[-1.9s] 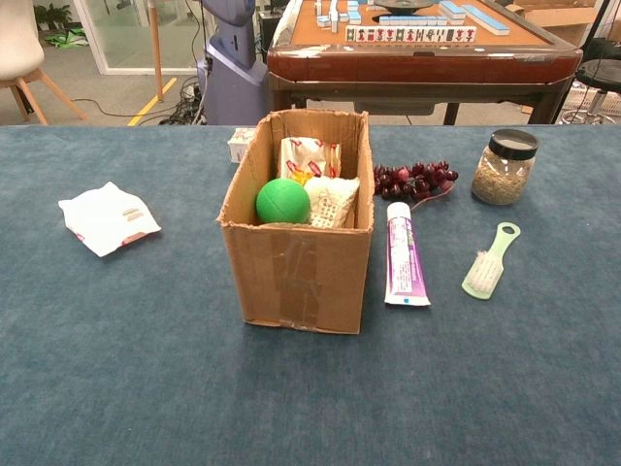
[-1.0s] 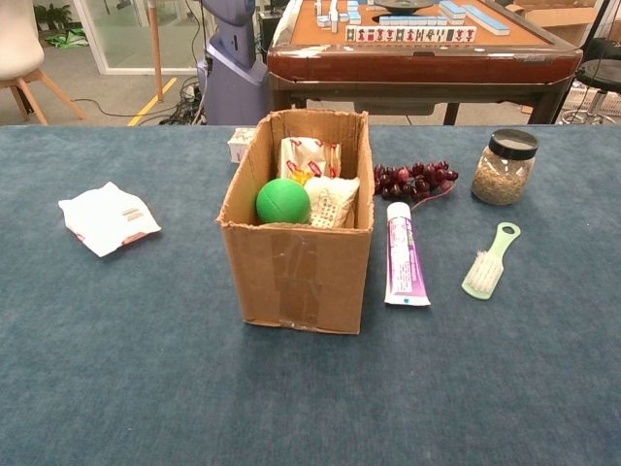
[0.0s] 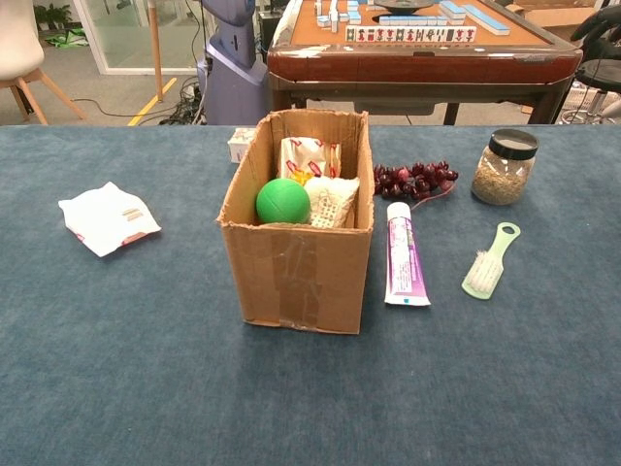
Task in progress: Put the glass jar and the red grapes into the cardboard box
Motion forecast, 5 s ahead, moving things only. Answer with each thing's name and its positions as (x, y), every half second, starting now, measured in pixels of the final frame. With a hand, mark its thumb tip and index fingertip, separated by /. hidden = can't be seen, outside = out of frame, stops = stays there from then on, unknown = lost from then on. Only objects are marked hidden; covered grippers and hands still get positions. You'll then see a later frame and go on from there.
glass jar with black lid: (505, 167) (505, 167) (505, 167) (505, 167) (505, 167) (509, 166) (503, 136) (460, 89) (370, 77) (337, 141) (332, 155)
five-fingered robot hand: (619, 105)/(572, 40) (566, 137)/(535, 74) (531, 157)/(504, 98) (509, 165)/(484, 109) (502, 163)/(481, 118) (505, 160)/(490, 129) (500, 131)/(484, 100) (457, 83)/(435, 47) (364, 68)/(339, 27) (327, 108)/(276, 45) (369, 98)/(330, 26)

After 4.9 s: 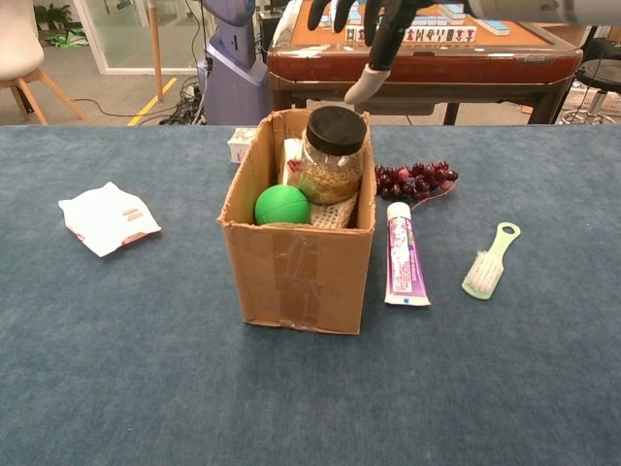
bunch of red grapes: (413, 181) (413, 181) (413, 181) (413, 181) (413, 181) (413, 181) (414, 181) (418, 181) (423, 172) (426, 136) (411, 75)
five-fingered robot hand: (346, 101)/(310, 29) (458, 84)/(409, 13) (458, 123)/(420, 64) (455, 160)/(426, 111) (441, 185)/(418, 139) (430, 185)/(413, 157) (427, 183)/(416, 166) (429, 181)/(423, 169) (432, 170)/(430, 161) (431, 129)/(430, 120) (417, 61)/(415, 55)

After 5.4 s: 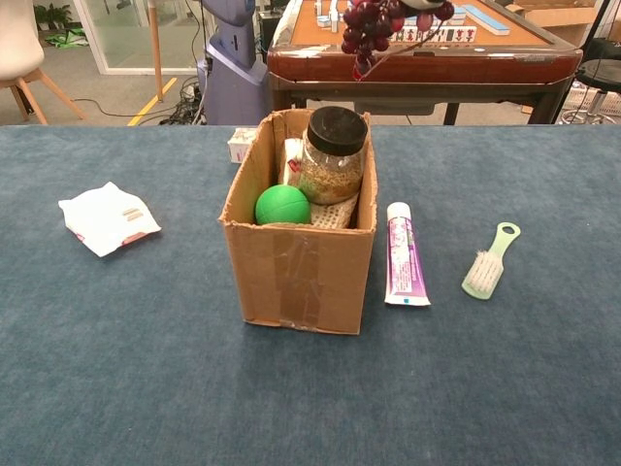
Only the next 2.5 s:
bunch of red grapes: (390, 21) (350, 57) (334, 119) (335, 191) (327, 207) (327, 207)
five-fingered robot hand: (401, 0)/(397, 0) (359, 33)/(354, 23) (342, 96)/(341, 79) (359, 140)/(331, 94) (479, 129)/(427, 58) outside

